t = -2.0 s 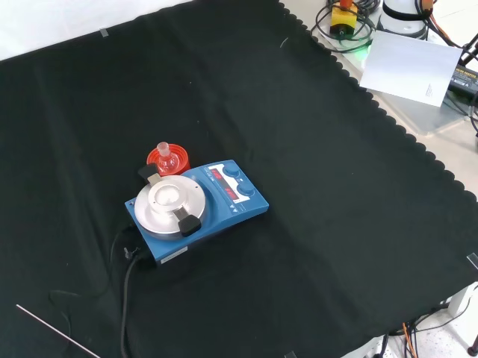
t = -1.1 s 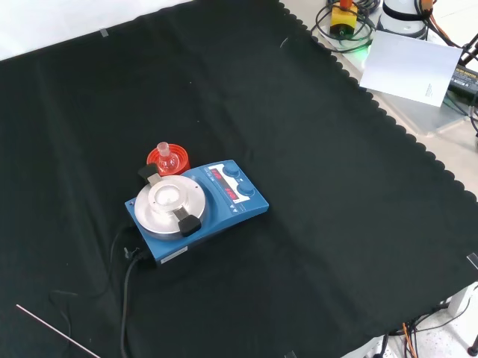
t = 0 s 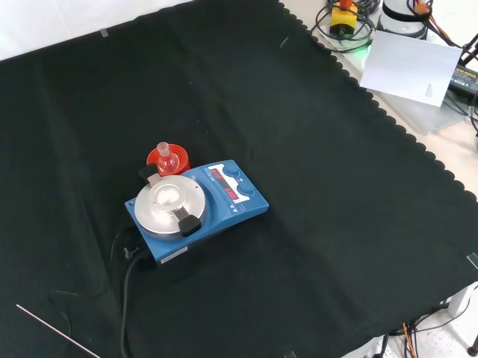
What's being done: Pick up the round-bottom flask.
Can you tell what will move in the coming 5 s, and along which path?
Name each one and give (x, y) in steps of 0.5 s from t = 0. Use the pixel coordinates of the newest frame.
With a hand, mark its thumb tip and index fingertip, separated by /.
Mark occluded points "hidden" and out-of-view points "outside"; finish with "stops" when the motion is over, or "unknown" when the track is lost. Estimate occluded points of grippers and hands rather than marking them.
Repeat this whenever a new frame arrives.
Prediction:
white robot hand: outside outside (158, 20)/(115, 11) (161, 79)/(120, 75) (169, 101)/(129, 99) (178, 118)/(140, 120) (183, 133)/(145, 136) (183, 141)/(145, 144) (180, 144)/(142, 147) (180, 145)/(146, 150) (182, 147)/(151, 152)

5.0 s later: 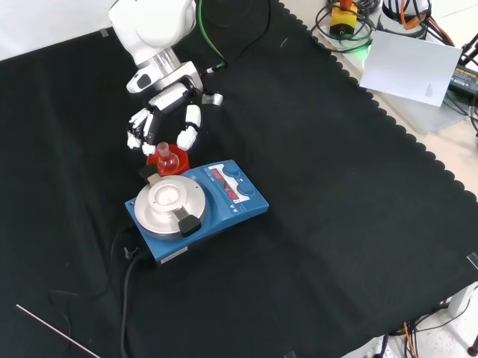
round-bottom glass flask: (167, 159) (168, 159) (168, 159) (168, 159) (168, 159) (168, 159) (169, 157) (166, 156) (163, 151) (160, 142) (160, 129)
white robot hand: (182, 147)/(151, 152) (185, 151)/(155, 155) (186, 154)/(157, 157) (185, 154)/(156, 158) (184, 152)/(155, 155) (184, 151)/(155, 154) (179, 148)/(159, 151) (178, 146)/(158, 145) (177, 143)/(156, 141) (178, 135)/(156, 132) (179, 122)/(157, 118)

